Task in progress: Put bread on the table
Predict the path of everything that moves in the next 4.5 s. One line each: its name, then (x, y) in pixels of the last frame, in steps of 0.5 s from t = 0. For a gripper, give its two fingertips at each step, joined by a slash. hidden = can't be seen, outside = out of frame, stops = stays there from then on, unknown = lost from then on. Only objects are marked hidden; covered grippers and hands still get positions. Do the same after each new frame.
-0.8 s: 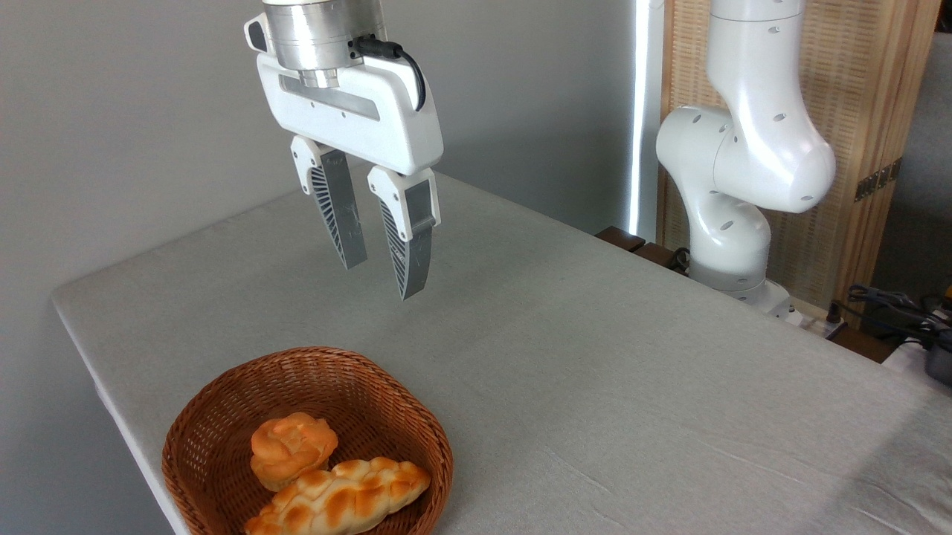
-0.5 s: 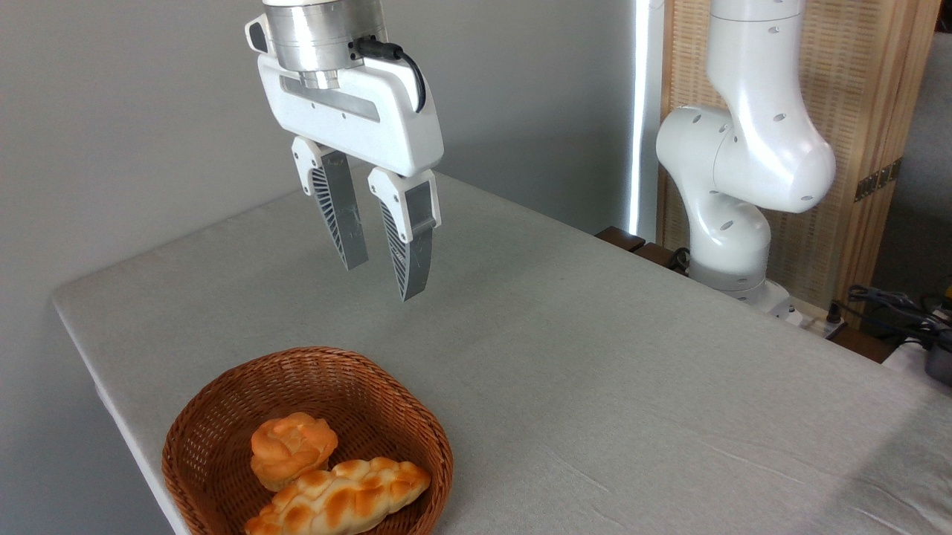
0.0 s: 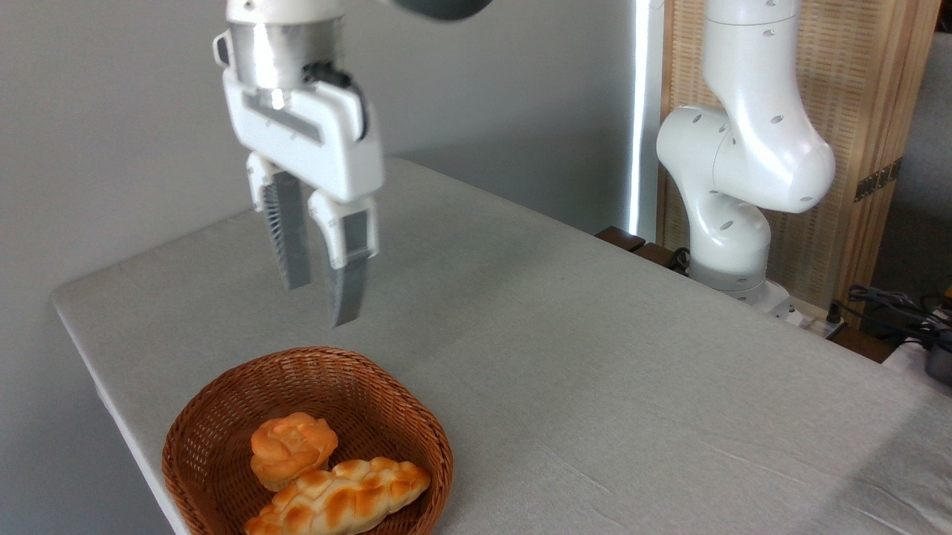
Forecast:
small round orange bread roll: (293, 452) (293, 452) (296, 462) (297, 468) (322, 405) (394, 346) (476, 330) (486, 344) (490, 363) (479, 371)
robot gripper: (297, 287)/(345, 322) (263, 392)/(296, 438) (280, 429)/(299, 466) (293, 456)/(300, 480) (316, 391)/(326, 405) (384, 331)/(397, 339) (466, 321)/(479, 328) (461, 320)/(480, 337) (421, 297)/(458, 329) (363, 268)/(414, 300)

